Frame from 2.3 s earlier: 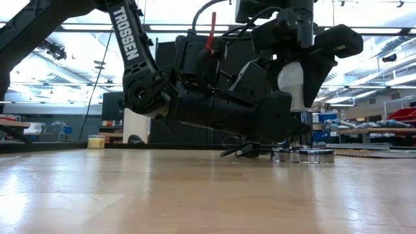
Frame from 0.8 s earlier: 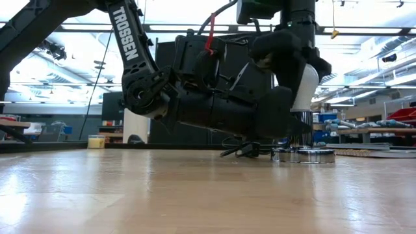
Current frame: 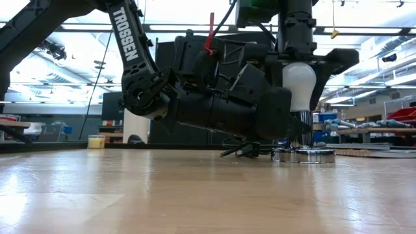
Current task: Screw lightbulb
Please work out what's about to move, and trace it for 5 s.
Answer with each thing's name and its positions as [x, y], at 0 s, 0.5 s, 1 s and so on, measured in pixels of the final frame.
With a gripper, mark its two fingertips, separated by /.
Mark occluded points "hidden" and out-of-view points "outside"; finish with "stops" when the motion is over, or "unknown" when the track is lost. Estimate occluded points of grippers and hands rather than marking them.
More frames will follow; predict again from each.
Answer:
robot's right gripper: [281, 110]/[312, 112] [279, 109]/[316, 111] [277, 88]/[314, 93] [273, 65]/[298, 78] [323, 43]/[293, 60] [327, 71]/[282, 75] [330, 98]/[282, 100] [319, 110]/[280, 110] [307, 108]/[285, 112] [287, 108]/[298, 114] [274, 109]/[303, 114]

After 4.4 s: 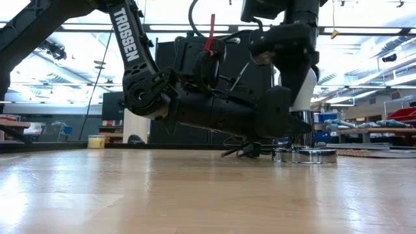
robot's right gripper: [290, 108]/[295, 114] [274, 109]/[302, 114] [274, 110]/[307, 115] [268, 71]/[296, 77] [316, 29]/[293, 44] [331, 76]/[292, 79] [319, 93]/[277, 94] [323, 109]/[282, 111] [313, 107]/[290, 112] [296, 104]/[303, 112] [296, 107]/[325, 111]

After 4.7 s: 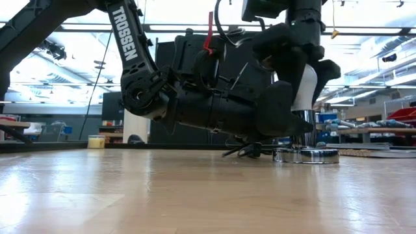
white lightbulb: [299, 86] [299, 86] [299, 86] [300, 86] [301, 86] [302, 85] [306, 83] [308, 83] [303, 85] [300, 87] [308, 81]
robot's left gripper: [296, 135]/[309, 132] [296, 135]/[309, 132] [295, 137]/[308, 134] [295, 139]/[308, 137] [295, 139]/[308, 139] [299, 139]/[311, 140] [303, 143]/[314, 145] [306, 145]/[316, 146] [305, 147]/[314, 147] [296, 148]/[307, 148] [306, 151]/[314, 153]
robot's right gripper: [291, 105]/[308, 112] [294, 107]/[323, 111] [285, 91]/[320, 96] [295, 61]/[325, 68] [340, 52]/[362, 59] [345, 114]/[356, 114] [324, 116]/[334, 114] [300, 113]/[311, 110] [308, 112]/[315, 110] [345, 86]/[341, 92] [340, 88]/[340, 86]

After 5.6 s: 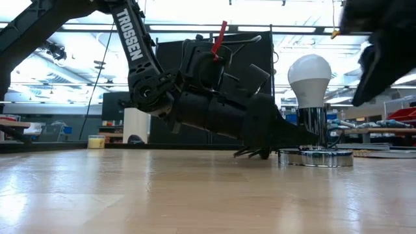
robot's right gripper: [364, 100]/[355, 104] [361, 98]/[326, 98] [334, 87]/[302, 87] [323, 91]/[288, 95] [327, 94]/[295, 98] [315, 93]/[306, 100] [290, 95]/[320, 99] [289, 73]/[321, 82] [303, 49]/[319, 64] [363, 45]/[333, 60] [345, 87]/[313, 88]

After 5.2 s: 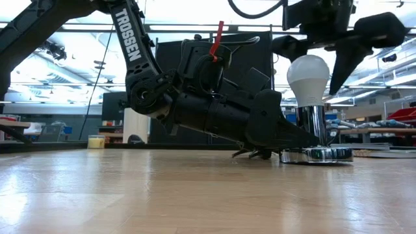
robot's right gripper: [332, 93]/[300, 92] [322, 91]/[285, 92] [317, 102]/[286, 103] [309, 97]/[299, 105] [293, 98]/[317, 106] [285, 98]/[317, 107] [282, 80]/[304, 93] [299, 48]/[297, 60] [343, 76]/[301, 76] [327, 97]/[287, 96] [313, 97]/[292, 101]

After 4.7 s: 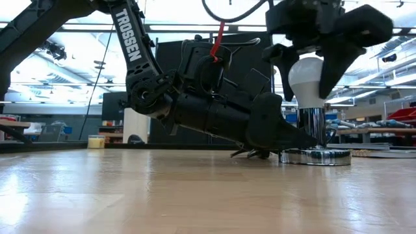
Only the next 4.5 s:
robot's right gripper: [323, 96]/[289, 99] [307, 96]/[297, 102] [291, 94]/[314, 103] [287, 90]/[316, 98] [280, 80]/[306, 89] [273, 63]/[290, 78] [346, 57]/[325, 72] [343, 83]/[313, 88] [327, 97]/[292, 98] [318, 102]/[302, 105]

